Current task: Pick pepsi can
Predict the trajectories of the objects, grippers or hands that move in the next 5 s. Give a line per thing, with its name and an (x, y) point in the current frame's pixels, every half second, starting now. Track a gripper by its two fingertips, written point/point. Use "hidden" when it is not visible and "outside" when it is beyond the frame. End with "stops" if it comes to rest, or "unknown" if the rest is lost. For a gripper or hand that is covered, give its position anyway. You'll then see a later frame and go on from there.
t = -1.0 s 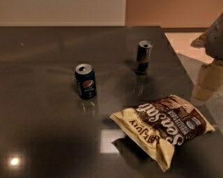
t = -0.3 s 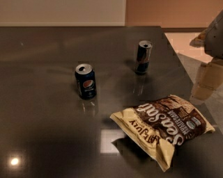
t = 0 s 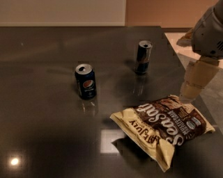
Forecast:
blue Pepsi can: (86, 81) (86, 81) (86, 81) (86, 81) (86, 81) (86, 81) (86, 81) (85, 82) (84, 83) (84, 75) (85, 66)
robot gripper: (185, 101)/(178, 43) (162, 103)/(154, 47) (139, 105)/(132, 51) (118, 101)/(115, 51) (104, 98)/(105, 52) (93, 97)/(97, 54) (87, 99)/(93, 57) (83, 92)/(88, 64) (81, 87)/(85, 69) (83, 78)/(85, 59) (85, 70)/(86, 49)

